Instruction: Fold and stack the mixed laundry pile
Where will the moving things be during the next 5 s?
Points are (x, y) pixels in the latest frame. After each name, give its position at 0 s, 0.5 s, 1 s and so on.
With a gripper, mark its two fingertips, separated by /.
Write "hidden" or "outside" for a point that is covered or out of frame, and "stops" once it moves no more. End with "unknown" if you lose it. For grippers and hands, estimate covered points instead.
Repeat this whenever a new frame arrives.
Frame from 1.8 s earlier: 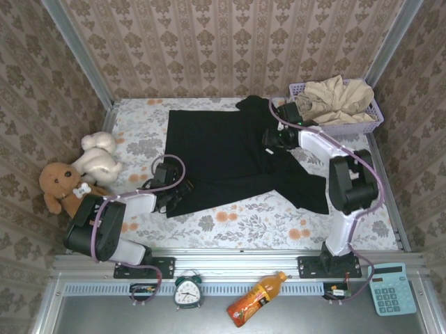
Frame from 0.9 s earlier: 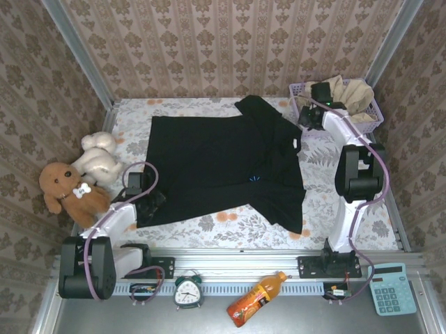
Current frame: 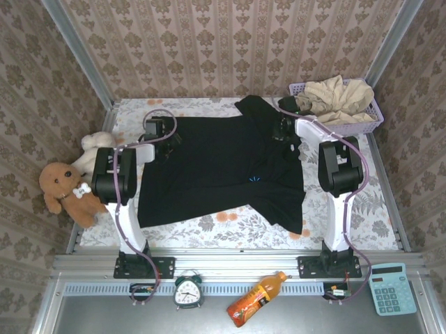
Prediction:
black T-shirt: (224, 166) (215, 164) (215, 164) (219, 159) (221, 156) stops
robot's left gripper: (175, 143)/(178, 140) (150, 150)/(154, 145) (173, 143)/(179, 139) (176, 129)/(181, 124) (174, 124)/(182, 116) (178, 160)/(187, 154) (181, 151)/(190, 144) (221, 171)/(221, 171) (245, 210)/(245, 210) (233, 213)/(234, 213) (220, 191)/(232, 192)
robot's right gripper: (278, 138)/(283, 139) (289, 140)/(294, 142) (265, 141)/(271, 142) (267, 117)/(272, 120) (270, 130)/(278, 132) (279, 147)/(286, 150) (276, 130)/(283, 134) (271, 160)/(279, 161) (280, 199)/(286, 201) (288, 191)/(295, 193) (280, 211)/(292, 213)

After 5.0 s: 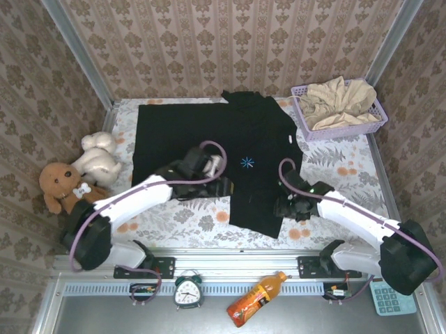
black T-shirt: (221, 154) (221, 154) (222, 158) (222, 155) (220, 149) (217, 136) (215, 132) (215, 136) (216, 141) (219, 159) (220, 170)
robot's left gripper: (219, 190)/(231, 190) (155, 177)/(173, 168) (135, 211)/(149, 196) (136, 209)/(138, 206) (128, 177)/(128, 176) (127, 137)/(128, 137) (136, 133)/(147, 119) (171, 142)/(171, 142) (163, 150)/(164, 150) (163, 185)/(163, 185) (166, 181)/(172, 176)
robot's right gripper: (279, 212)/(292, 214) (278, 228)/(278, 228) (292, 218)/(293, 218) (290, 215)/(291, 215) (284, 183)/(285, 183) (276, 116)/(276, 116) (261, 110)/(283, 116) (276, 146)/(276, 146) (286, 155)/(287, 156) (300, 191)/(302, 192) (285, 179)/(295, 180)

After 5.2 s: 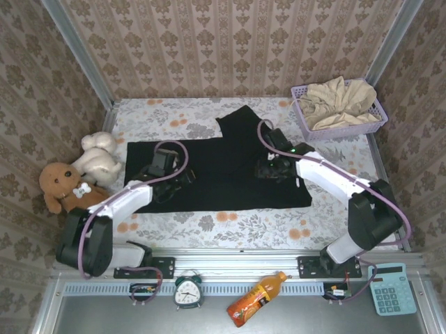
black T-shirt: (220, 170) (220, 170) (220, 170) (219, 170) (218, 169) (217, 168) (219, 172) (223, 181) (226, 186) stops
robot's left gripper: (186, 179)/(191, 177) (197, 191)/(202, 189) (197, 191)/(202, 190) (194, 193)/(200, 190) (178, 187)/(187, 184) (169, 194)/(173, 192) (168, 204)/(175, 201) (170, 224)/(176, 220) (167, 176)/(177, 172) (159, 163)/(169, 158) (155, 166)/(164, 160)
robot's right gripper: (261, 172)/(272, 173) (251, 183)/(261, 184) (255, 174)/(256, 174) (231, 142)/(246, 140) (272, 174)/(290, 175) (278, 172)/(293, 178) (287, 181)/(301, 189) (301, 210)/(315, 220) (286, 163)/(294, 166) (257, 120)/(265, 122) (247, 119)/(257, 122)

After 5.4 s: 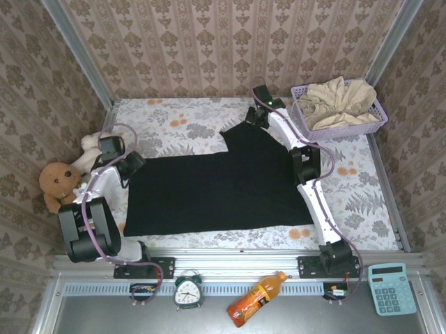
black T-shirt: (226, 186) (226, 186) (226, 186) (225, 187) (223, 188) (224, 196) stops
robot's left gripper: (130, 169)/(139, 161) (125, 172)/(134, 164) (132, 160)/(133, 159) (128, 148)/(128, 148) (124, 164)/(125, 164) (114, 194)/(121, 183) (150, 174)/(163, 164) (176, 179)/(184, 173) (177, 175)/(185, 169) (180, 178)/(189, 173) (191, 198)/(192, 197)
robot's right gripper: (252, 123)/(253, 123) (260, 116)/(261, 116) (256, 113)/(257, 113) (253, 111)/(254, 111) (276, 133)/(277, 133) (290, 188)/(306, 195) (268, 175)/(282, 177) (258, 182)/(263, 182) (229, 201)/(237, 200) (276, 159)/(296, 165) (292, 165)/(302, 169)

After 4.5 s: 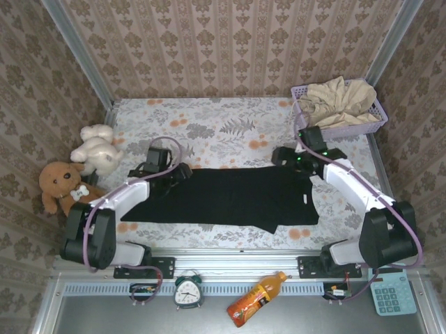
black T-shirt: (223, 196) (223, 196) (224, 194) (224, 189) (224, 189) (219, 182) (221, 180) (224, 179) (237, 177) (241, 176) (242, 176)
robot's left gripper: (180, 178)/(188, 173) (191, 198)/(192, 198) (192, 195)/(193, 195) (192, 195)/(193, 194) (190, 178)/(190, 177) (184, 184)/(184, 183) (202, 184)/(209, 180) (205, 179)/(205, 179) (221, 190)/(222, 190) (223, 151)/(230, 148) (214, 136)/(220, 133)
robot's right gripper: (274, 160)/(295, 166) (292, 164)/(302, 169) (296, 164)/(296, 164) (296, 150)/(307, 159) (279, 180)/(279, 180) (267, 159)/(269, 160) (255, 133)/(262, 136) (259, 159)/(266, 163) (251, 132)/(258, 136) (252, 135)/(261, 139) (244, 210)/(254, 209)

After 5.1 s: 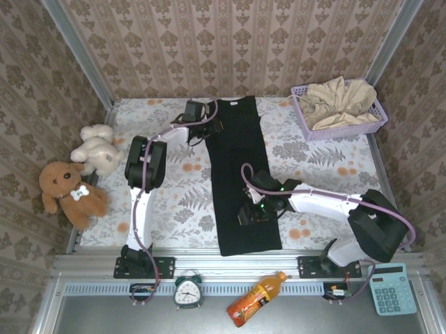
black T-shirt: (242, 176) (240, 173) (238, 167) (236, 166) (236, 166) (236, 166) (236, 166) (236, 166) (233, 156) (232, 150) (230, 143)
robot's left gripper: (215, 131)/(220, 129) (215, 129)/(220, 126) (213, 124)/(218, 121) (205, 124)/(217, 118) (205, 186)/(216, 181) (206, 232)/(216, 225) (213, 239)/(220, 234) (223, 234)/(223, 233) (213, 206)/(213, 206) (204, 163)/(204, 163) (193, 141)/(206, 127)
robot's right gripper: (242, 222)/(252, 221) (241, 240)/(247, 239) (244, 237)/(248, 236) (245, 204)/(265, 206) (268, 223)/(281, 226) (264, 230)/(274, 232) (264, 231)/(271, 233) (268, 232)/(268, 232) (258, 210)/(258, 210) (255, 157)/(255, 157) (252, 125)/(262, 130)

